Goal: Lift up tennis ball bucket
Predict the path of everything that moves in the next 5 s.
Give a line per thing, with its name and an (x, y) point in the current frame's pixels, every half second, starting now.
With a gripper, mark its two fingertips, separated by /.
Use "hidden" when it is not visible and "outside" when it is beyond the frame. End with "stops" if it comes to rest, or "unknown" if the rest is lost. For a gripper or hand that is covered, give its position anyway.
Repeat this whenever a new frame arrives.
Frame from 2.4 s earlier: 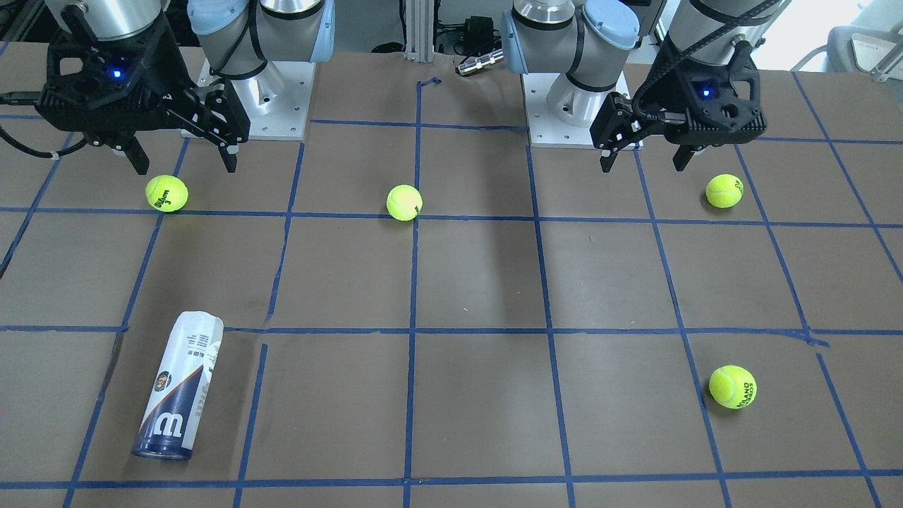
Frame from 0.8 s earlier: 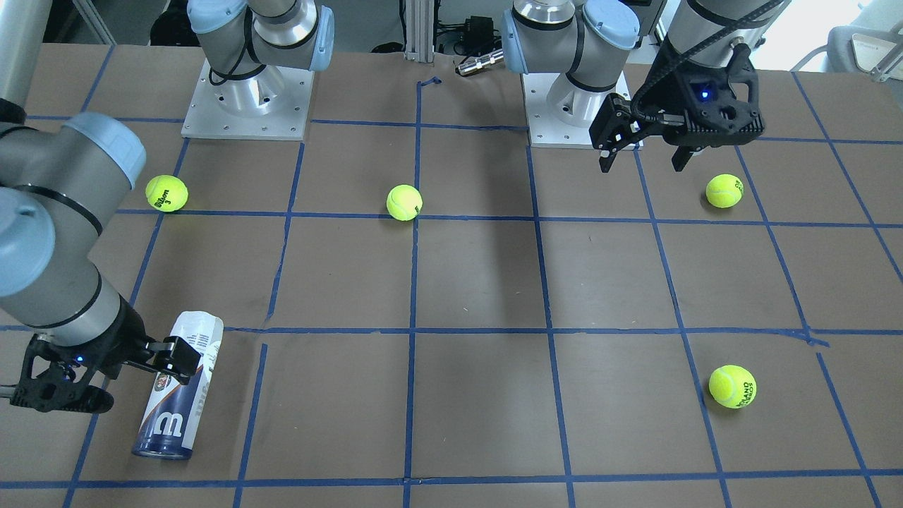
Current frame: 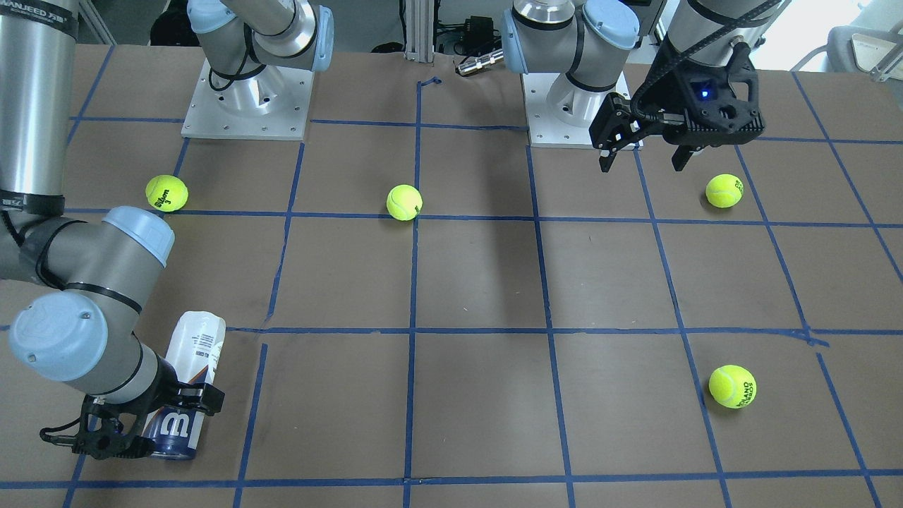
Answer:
white and blue tennis ball can: (181, 385) (181, 385) (183, 386) (188, 386) (199, 386) (254, 385) (309, 383) (361, 377) (401, 377) (429, 386) (439, 393)
robot's right gripper: (211, 410)/(154, 405) (213, 405)/(157, 401) (205, 406)/(156, 403) (202, 407)/(155, 405) (227, 406)/(176, 408) (284, 413)/(232, 419) (340, 402)/(289, 407) (390, 387)/(341, 389) (435, 391)/(386, 387) (456, 406)/(406, 399) (465, 414)/(416, 408)

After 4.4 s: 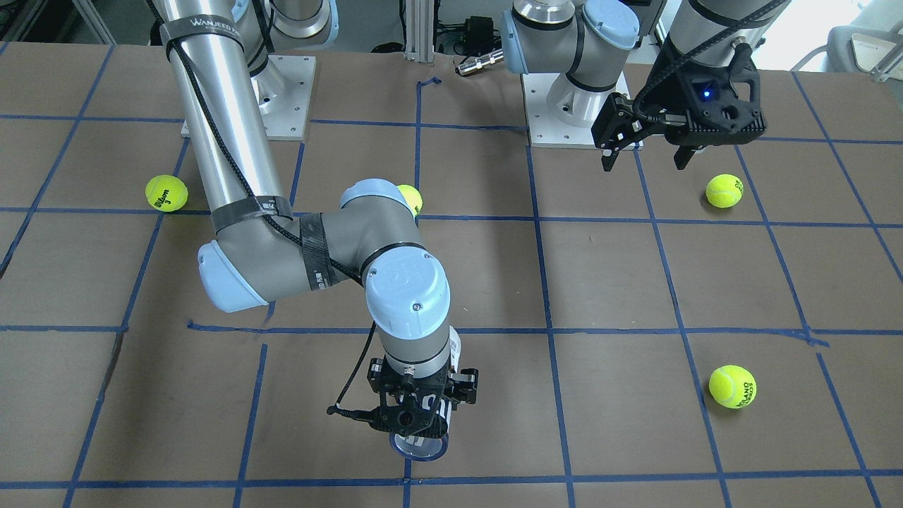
white and blue tennis ball can: (427, 385) (438, 392) (451, 386) (467, 370) (483, 355) (504, 348) (509, 351) (515, 350) (525, 346) (513, 340) (509, 335)
robot's left gripper: (674, 165)/(607, 167) (675, 165)/(608, 167) (675, 165)/(609, 167) (676, 165)/(610, 167) (677, 165)/(610, 167) (677, 165)/(611, 167) (696, 157)/(628, 158) (736, 155)/(668, 153) stops
robot's right gripper: (454, 403)/(404, 397) (464, 413)/(415, 408) (472, 407)/(426, 403) (494, 375)/(455, 380) (504, 355)/(474, 370) (528, 344)/(508, 365) (530, 344)/(519, 370) (543, 337)/(539, 362) (544, 338)/(540, 360) (532, 335)/(528, 356) (532, 324)/(533, 347)

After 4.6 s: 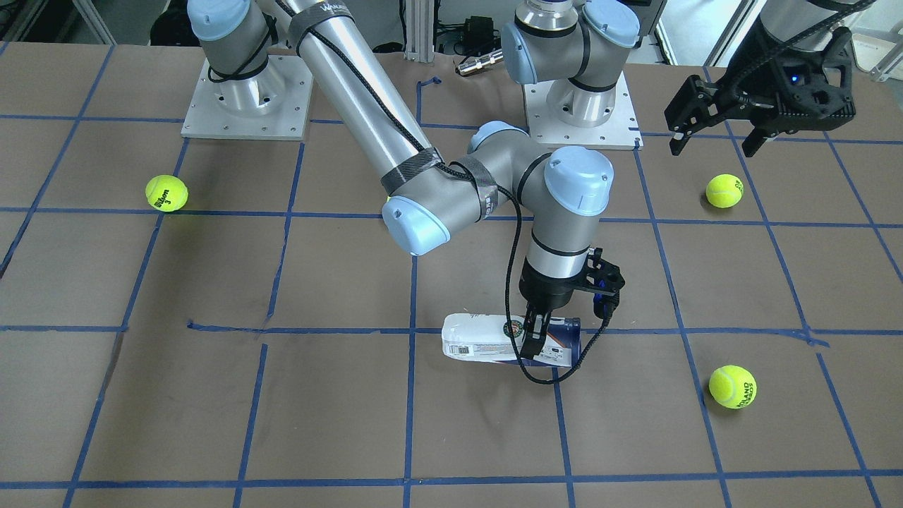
robot's left gripper: (742, 153)/(675, 152) (740, 153)/(673, 151) (739, 154)/(673, 152) (739, 154)/(672, 152) (738, 155)/(671, 153) (737, 156)/(671, 155) (708, 189)/(648, 182) (659, 249)/(612, 239) (626, 297)/(587, 285) (604, 322)/(570, 313) (589, 328)/(558, 319)
robot's right gripper: (531, 334)/(527, 355) (531, 321)/(532, 344) (521, 308)/(523, 339) (519, 304)/(521, 348) (517, 306)/(518, 352) (465, 312)/(449, 366) (363, 288)/(313, 341) (319, 209)/(243, 242) (281, 195)/(195, 209) (250, 191)/(165, 193) (226, 190)/(146, 189)

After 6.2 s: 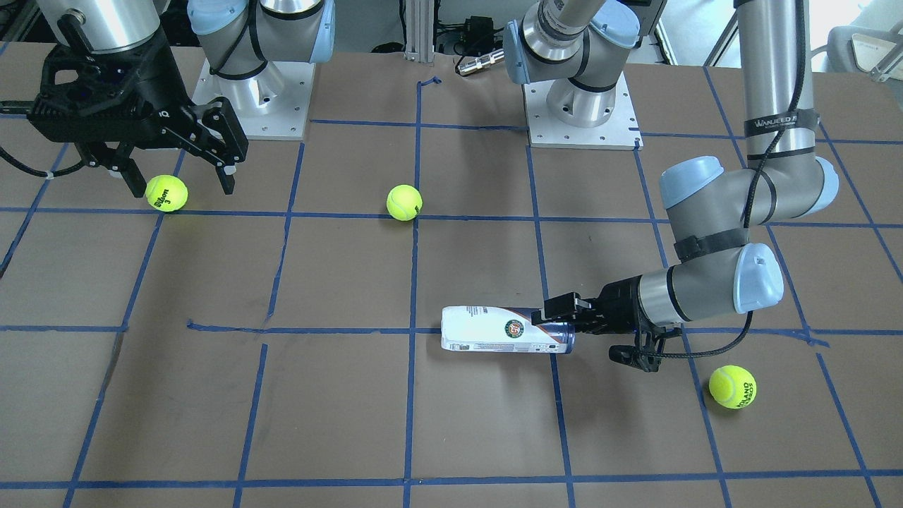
white and blue tennis ball can: (508, 329) (505, 332) (501, 334) (498, 337) (514, 349) (531, 361) (544, 373) (542, 381) stops
robot's left gripper: (559, 328)/(531, 319) (547, 327)/(538, 325) (544, 331)/(544, 331) (527, 331)/(527, 331) (524, 328)/(524, 328) (544, 335)/(544, 335) (544, 354)/(544, 354) (535, 369)/(535, 369) (553, 365)/(507, 366) (560, 344)/(494, 344) (594, 280)/(524, 279)

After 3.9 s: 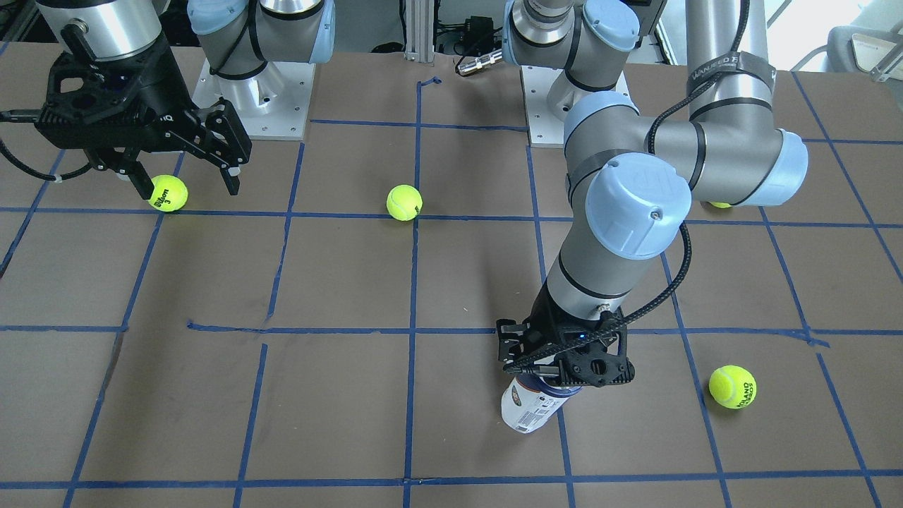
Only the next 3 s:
robot's left gripper: (552, 367)/(514, 368) (559, 351)/(494, 352) (585, 299)/(515, 299) (635, 246)/(563, 245) (677, 222)/(607, 218) (691, 208)/(622, 204) (694, 205)/(624, 201)
robot's right gripper: (234, 192)/(155, 195) (234, 192)/(155, 195) (234, 190)/(154, 194) (228, 185)/(145, 187) (226, 186)/(143, 188) (233, 172)/(154, 174) (237, 171)/(158, 173)

